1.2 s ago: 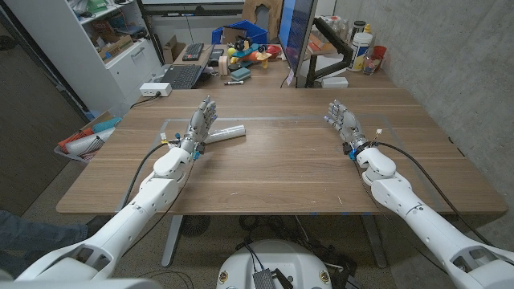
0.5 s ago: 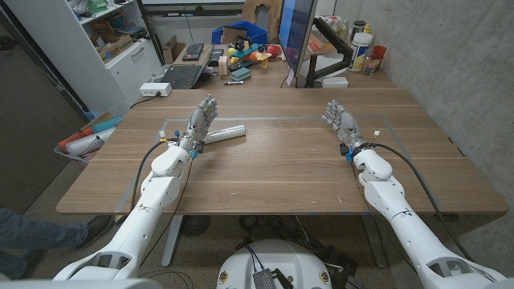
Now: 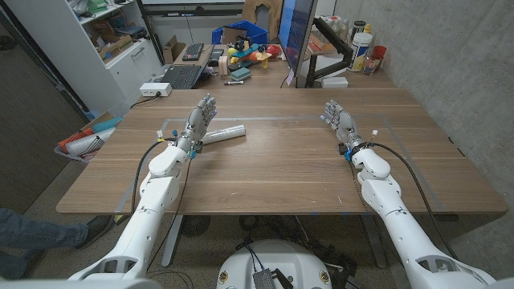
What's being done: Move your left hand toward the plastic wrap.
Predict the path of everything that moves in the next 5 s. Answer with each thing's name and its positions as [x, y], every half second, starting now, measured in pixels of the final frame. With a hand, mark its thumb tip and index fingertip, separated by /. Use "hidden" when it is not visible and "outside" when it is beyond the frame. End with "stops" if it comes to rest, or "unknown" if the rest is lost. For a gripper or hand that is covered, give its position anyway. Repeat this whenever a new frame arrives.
left robot hand: [206, 100]/[209, 94] [203, 100]/[206, 95] [198, 100]/[202, 95] [197, 100]/[198, 96] [197, 100]/[197, 96] stops

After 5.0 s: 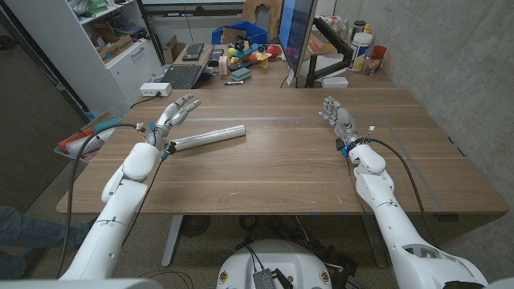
left robot hand: [201, 102]/[194, 95] [203, 104]/[195, 95] [204, 106]/[196, 96] [207, 106]/[198, 95] [209, 107]/[200, 95] [210, 109]/[202, 96] [212, 112]/[205, 98] [215, 115]/[208, 101] [216, 118]/[209, 104] [217, 121]/[210, 108] [219, 125]/[212, 112]

